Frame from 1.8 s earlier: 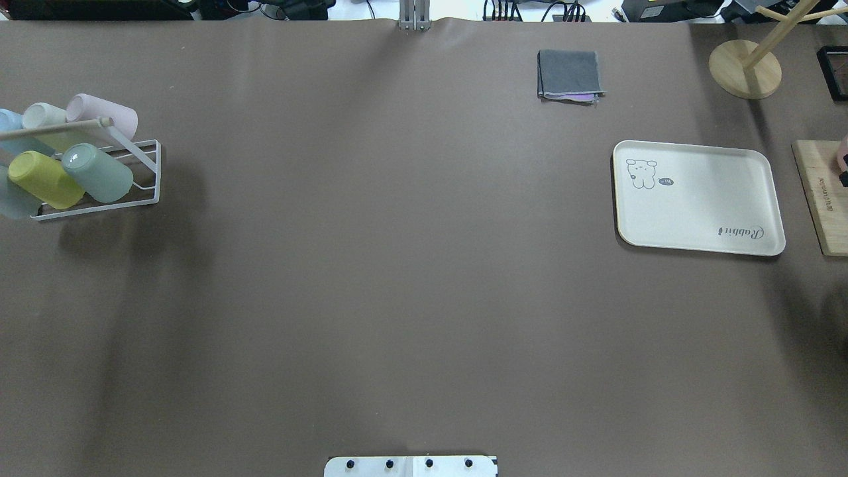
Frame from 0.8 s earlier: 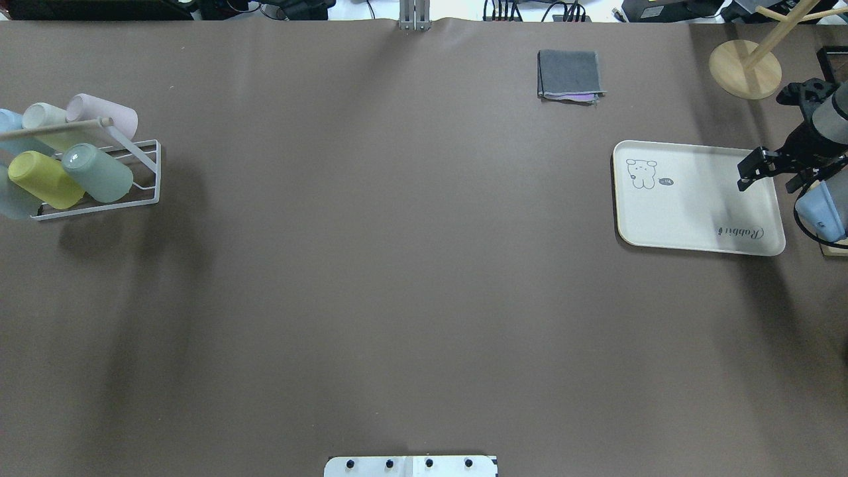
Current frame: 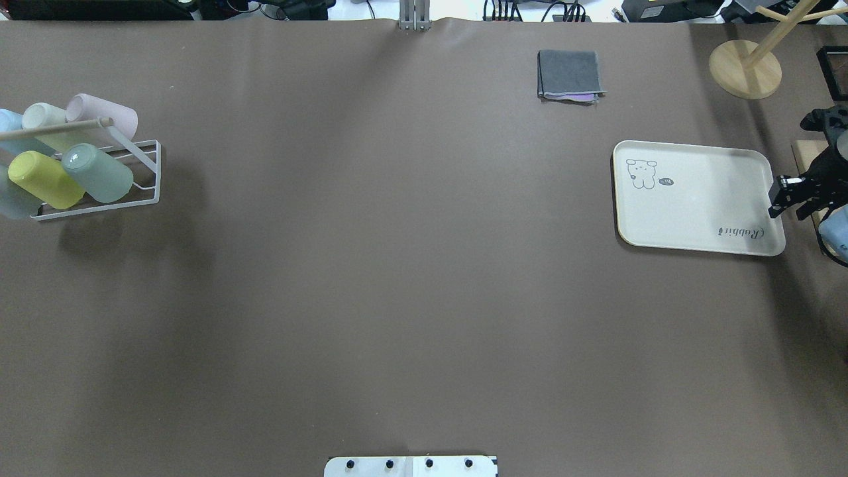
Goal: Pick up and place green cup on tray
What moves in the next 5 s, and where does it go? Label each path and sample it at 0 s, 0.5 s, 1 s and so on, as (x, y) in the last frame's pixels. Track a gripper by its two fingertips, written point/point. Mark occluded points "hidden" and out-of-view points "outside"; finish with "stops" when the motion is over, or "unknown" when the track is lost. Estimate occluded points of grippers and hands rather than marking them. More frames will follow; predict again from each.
white rectangular tray: (697, 197) (697, 197) (697, 197) (700, 198) (696, 196) (689, 202) (660, 201) (611, 199) (528, 208) (468, 234) (409, 260)
robot's left gripper: outside outside (54, 187)/(106, 209) (117, 206)/(150, 255) (130, 205)/(134, 266) (134, 195)/(111, 248) (119, 186)/(78, 226) (119, 189)/(70, 218) (120, 194)/(70, 220) (117, 192)/(65, 216) (122, 182)/(71, 206)
robot's right gripper: (769, 216)/(797, 217) (773, 218)/(795, 219) (771, 219)/(788, 220) (775, 221)/(780, 221) (773, 218)/(777, 219) (778, 216)/(781, 216) (763, 213)/(765, 213) (703, 212)/(705, 212) (607, 221)/(609, 222) (533, 257)/(535, 258) (482, 282)/(485, 282)

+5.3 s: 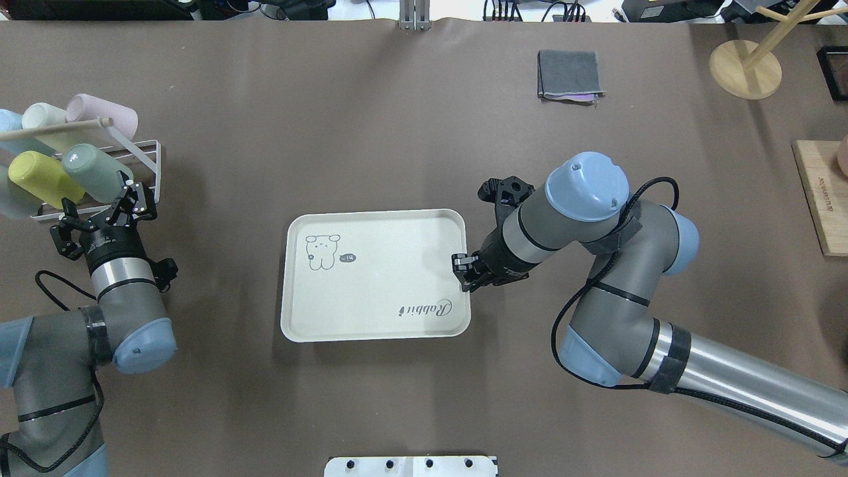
green cup: (97, 172) (97, 172) (94, 171) (92, 169) (90, 165) (90, 160) (100, 155) (110, 150) (145, 151) (257, 175) (329, 195)
robot's left gripper: (121, 175)/(71, 200) (123, 166)/(74, 191) (122, 159)/(74, 184) (122, 151)/(75, 177) (112, 149)/(78, 168) (94, 140)/(59, 160) (48, 115)/(8, 136) (67, 98)/(48, 126) (151, 125)/(161, 160) (254, 154)/(276, 187) (328, 180)/(349, 210)
robot's right gripper: (464, 287)/(467, 287) (453, 288)/(456, 288) (458, 270)/(468, 272) (465, 245)/(510, 253) (538, 219)/(582, 222) (621, 207)/(663, 206) (723, 229)/(768, 226) (773, 240)/(826, 240) (821, 249)/outside outside outside

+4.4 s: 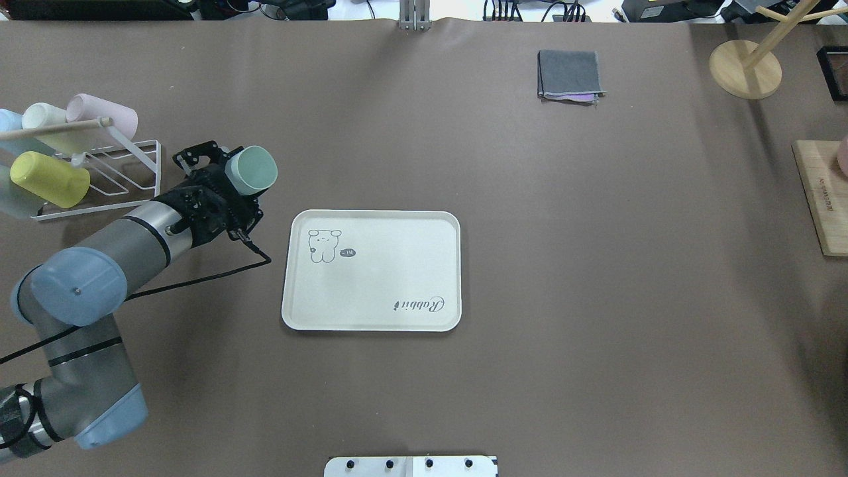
green cup: (248, 172) (321, 193) (365, 221) (389, 239) (394, 243) (394, 242) (388, 244) (376, 251) (366, 257) stops
robot's left gripper: (242, 152)/(263, 186) (322, 176)/(343, 207) (371, 208)/(389, 237) (392, 234)/(408, 263) (403, 234)/(419, 262) (400, 233)/(416, 262) (388, 227)/(407, 259) (374, 227)/(396, 266) (355, 237)/(377, 278) (340, 243)/(361, 287) (304, 220)/(330, 270)

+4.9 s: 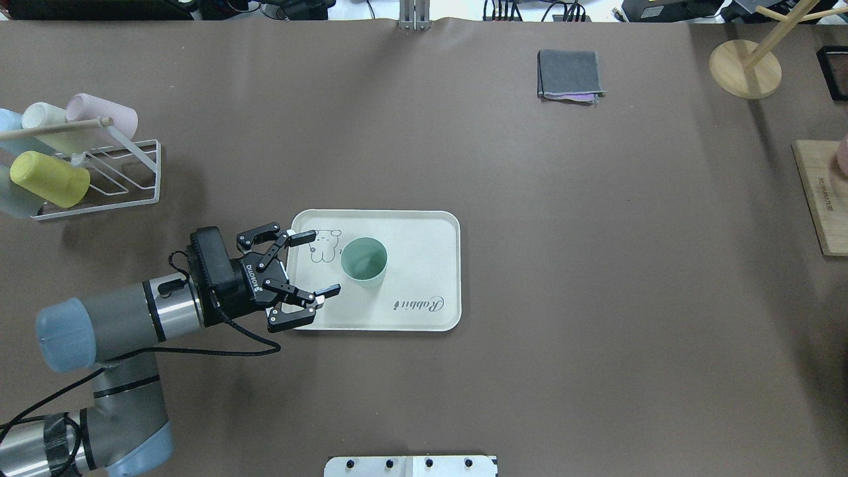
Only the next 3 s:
robot's left gripper: (316, 235)/(339, 284) (271, 138)/(307, 183) (176, 31)/(226, 68) outside/(32, 24) outside outside outside

